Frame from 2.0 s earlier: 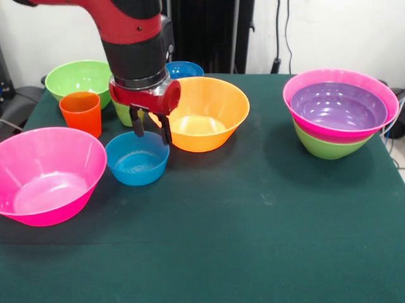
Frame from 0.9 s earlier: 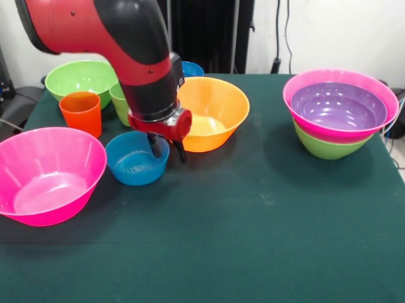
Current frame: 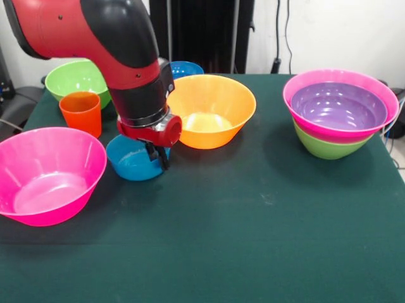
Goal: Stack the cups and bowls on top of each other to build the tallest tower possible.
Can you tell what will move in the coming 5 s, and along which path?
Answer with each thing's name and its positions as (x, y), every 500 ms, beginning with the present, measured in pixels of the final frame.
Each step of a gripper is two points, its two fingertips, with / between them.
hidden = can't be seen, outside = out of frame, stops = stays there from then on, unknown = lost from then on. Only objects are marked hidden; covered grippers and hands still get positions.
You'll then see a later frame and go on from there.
translucent light blue bowl: (138, 155) (128, 158) (109, 141) (108, 126) (136, 107) (193, 95) (238, 85) (263, 72) (288, 57) (312, 49) (339, 51)
large pink bowl: (46, 176) (38, 180) (28, 184) stops
gripper: (163, 169)/(162, 168) (149, 162)/(149, 162) (140, 141)/(140, 141) (145, 123)/(145, 123) (176, 103)/(176, 103) (240, 90)/(240, 90) (281, 79)/(281, 79) (308, 66)/(308, 66) (326, 57)/(326, 57) (349, 50)/(349, 50) (378, 54)/(378, 54)

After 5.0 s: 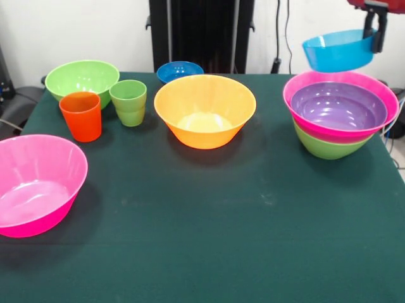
translucent light blue bowl: (339, 51) (351, 66) (328, 83) (332, 105) (332, 109) stops
gripper: (376, 53)/(376, 53) (384, 69)/(384, 69) (357, 89)/(357, 89) (335, 108)/(319, 100) (330, 112)/(312, 102) (329, 110)/(311, 101) (275, 101)/(257, 91) (188, 96)/(188, 96) (161, 93)/(161, 93) (158, 99)/(142, 92) (148, 100)/(127, 92)

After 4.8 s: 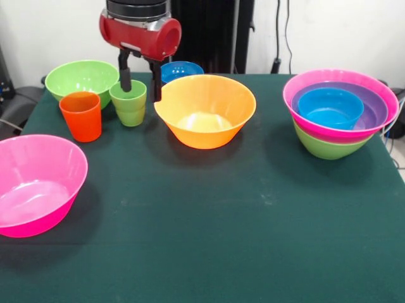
gripper: (155, 100)/(133, 92) (142, 99)/(120, 91) (129, 105)/(105, 98) (127, 116)/(103, 111) (121, 122)/(98, 117) (115, 117)/(92, 111) (110, 104)/(87, 98) (102, 98)/(79, 92) (96, 97)/(74, 90) (98, 100)/(76, 93) (114, 99)/(94, 94)

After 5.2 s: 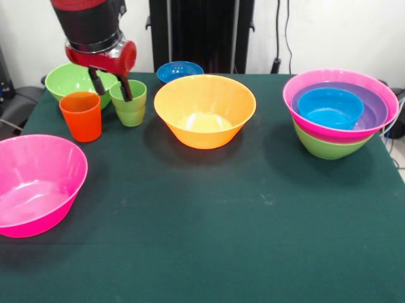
orange cup: (82, 116) (82, 116) (82, 116) (82, 116) (82, 116) (82, 116) (82, 116) (82, 116) (76, 118) (67, 117) (73, 113)
gripper: (127, 100)/(107, 95) (138, 107)/(119, 102) (134, 116)/(115, 111) (115, 109)/(96, 104) (98, 97)/(78, 91) (107, 105)/(88, 99) (113, 109)/(94, 103) (120, 114)/(101, 109) (115, 123)/(96, 118) (107, 128)/(88, 122) (77, 115)/(59, 109)

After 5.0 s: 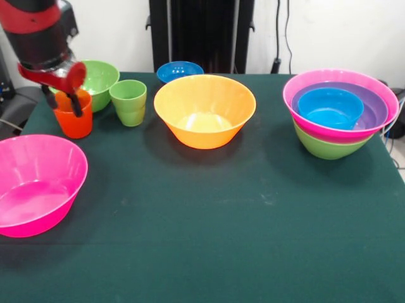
orange cup: (73, 113) (72, 114) (72, 114) (72, 114) (72, 114) (72, 114) (72, 114) (82, 115) (74, 117) (66, 119) (52, 99)
gripper: (79, 116)/(61, 110) (45, 98)/(27, 90) (39, 94)/(21, 86) (53, 92)/(35, 85) (68, 95)/(50, 88) (84, 108)/(67, 103) (98, 121)/(81, 116) (105, 130)/(98, 128) (93, 127)/(91, 126) (83, 123)/(83, 123) (73, 103)/(73, 103)

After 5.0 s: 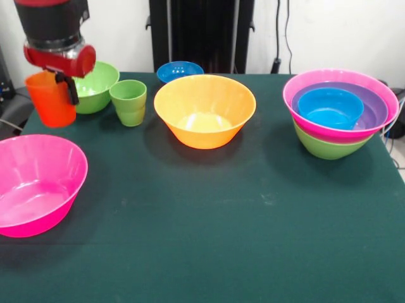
orange cup: (52, 99) (53, 74) (77, 63) (134, 63) (180, 60) (229, 51) (271, 43) (297, 41) (316, 57) (318, 81) (310, 89)
gripper: (73, 104)/(73, 104) (76, 80)/(76, 80) (99, 68)/(99, 68) (150, 66)/(150, 66) (202, 64)/(202, 64) (252, 58)/(252, 58) (290, 50)/(290, 50) (318, 48)/(318, 48) (337, 63)/(337, 63) (339, 88)/(339, 88) (327, 98)/(327, 98)

